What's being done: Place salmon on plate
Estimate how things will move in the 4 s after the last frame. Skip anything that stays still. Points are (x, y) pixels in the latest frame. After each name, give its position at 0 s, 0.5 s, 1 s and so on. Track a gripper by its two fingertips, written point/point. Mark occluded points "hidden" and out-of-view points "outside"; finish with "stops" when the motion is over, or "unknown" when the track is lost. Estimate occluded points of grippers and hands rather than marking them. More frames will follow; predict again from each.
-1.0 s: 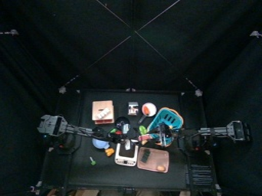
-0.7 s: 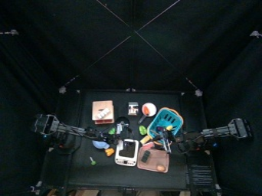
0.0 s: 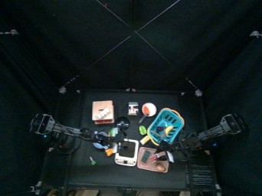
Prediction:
pink toy salmon slice: (154, 158) (153, 158) (153, 158) (155, 153) (157, 149) (158, 152) (159, 154) stops
teal basket with orange handles: (166, 127) (171, 129) (168, 127) stops
robot's right gripper: (157, 160)/(155, 153) (155, 161)/(154, 153) (156, 161)/(154, 154) (160, 162)/(158, 156) (161, 155)/(161, 148) (161, 156)/(161, 148) (162, 160)/(164, 153) (159, 162)/(162, 155) (156, 160)/(159, 154)

